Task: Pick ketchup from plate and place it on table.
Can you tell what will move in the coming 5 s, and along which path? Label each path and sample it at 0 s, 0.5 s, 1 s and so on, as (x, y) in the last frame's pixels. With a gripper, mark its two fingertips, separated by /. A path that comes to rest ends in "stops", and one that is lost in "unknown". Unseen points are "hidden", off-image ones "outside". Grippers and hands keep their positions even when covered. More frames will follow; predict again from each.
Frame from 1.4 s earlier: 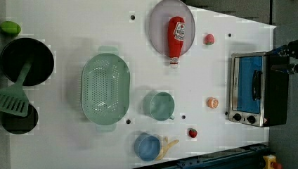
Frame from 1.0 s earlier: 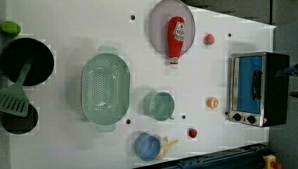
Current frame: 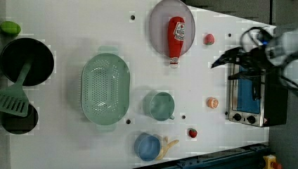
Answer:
red ketchup bottle: (176, 40) (176, 40) (176, 40) (175, 39) (177, 36) (181, 35) (200, 31) (238, 27) (247, 53) (211, 88) (199, 92)
robot gripper: (211, 67)/(228, 78) (195, 53)/(211, 61) (180, 43)/(195, 48) (169, 41)/(182, 45) (167, 39)/(179, 42) (171, 37)/(183, 39) (188, 33)/(200, 35) (222, 28)/(233, 31) (234, 53)/(243, 55) (201, 87)/(212, 89) (193, 89)/(203, 92)

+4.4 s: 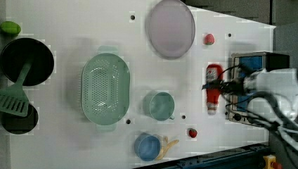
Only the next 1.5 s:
red ketchup bottle: (213, 87) (202, 91) (193, 93) (191, 92)
robot gripper: (203, 87)/(214, 89) (194, 89)/(205, 91) (200, 83)/(212, 89) (227, 65)/(242, 80)

